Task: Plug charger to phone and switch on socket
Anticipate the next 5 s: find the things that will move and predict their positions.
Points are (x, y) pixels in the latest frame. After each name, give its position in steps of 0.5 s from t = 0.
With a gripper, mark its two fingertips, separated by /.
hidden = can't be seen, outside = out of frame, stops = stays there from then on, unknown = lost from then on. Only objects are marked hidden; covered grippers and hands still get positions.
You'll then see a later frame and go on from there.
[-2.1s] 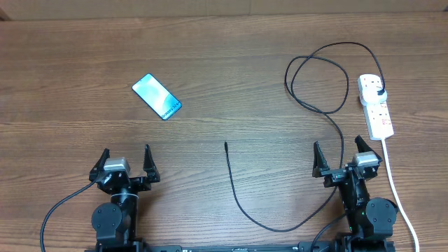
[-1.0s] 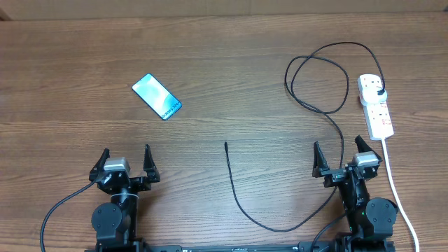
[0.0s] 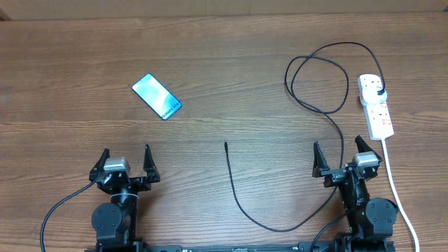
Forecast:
robot's left gripper: (109, 150)/(147, 147) (109, 150)/(147, 147) (109, 150)/(147, 146) (105, 148)/(145, 144) (95, 131)/(137, 127) (91, 85)/(132, 78) (118, 79)/(153, 75) (113, 83)/(149, 73) (128, 59)/(163, 45) (138, 77)/(167, 57) (137, 84)/(165, 63)

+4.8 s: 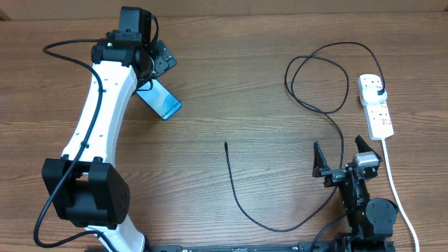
robot's left gripper: (136, 84)/(165, 63) (137, 85)/(165, 63) (140, 91)/(167, 71) (143, 98)/(170, 78) (145, 104)/(170, 85) (144, 104)/(169, 85) (143, 104)/(169, 85) (143, 104)/(168, 84) (145, 108)/(170, 90) stops

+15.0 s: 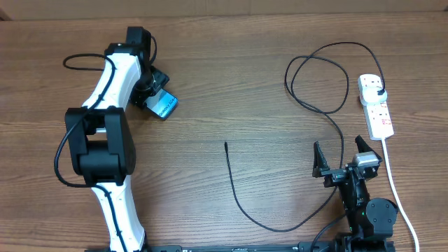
blue-screen smartphone: (153, 95) (167, 86) (180, 78) (187, 75) (195, 73) (198, 72) (200, 72) (202, 72) (202, 72) (205, 73) (210, 77)
robot's left gripper: (145, 105)/(160, 88) (159, 99)/(172, 81) (182, 87)/(193, 67) (200, 83)/(207, 61) (208, 82)/(211, 56) (209, 82)/(212, 56) (212, 82)/(215, 57) (212, 82)/(215, 57) (212, 82)/(216, 57) stops

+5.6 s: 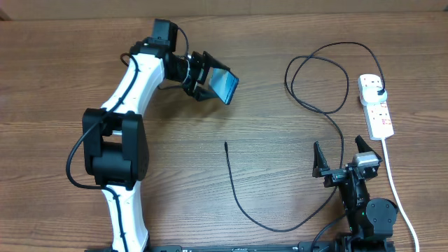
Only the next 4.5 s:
blue-screen smartphone: (215, 82) (205, 97) (202, 98) (201, 91) (200, 82) (200, 82) (207, 83) (219, 85) (227, 85) (237, 87)
robot's left gripper: (219, 93)/(228, 70) (201, 107)/(215, 88) (197, 108)/(211, 90) (196, 95)/(212, 76) (196, 91)/(212, 72) (196, 91)/(211, 72) (195, 92)/(210, 72) (213, 94)/(227, 74) (226, 97)/(238, 75) (238, 98)/(250, 75)
robot's right gripper: (318, 144)/(356, 138) (318, 144)/(356, 138) (318, 143)/(356, 137) (321, 144)/(358, 139) (326, 125)/(365, 119) (283, 98)/(300, 85) (276, 89)/(284, 89) (253, 86)/(272, 94) (252, 81)/(273, 94) (248, 88)/(270, 100)

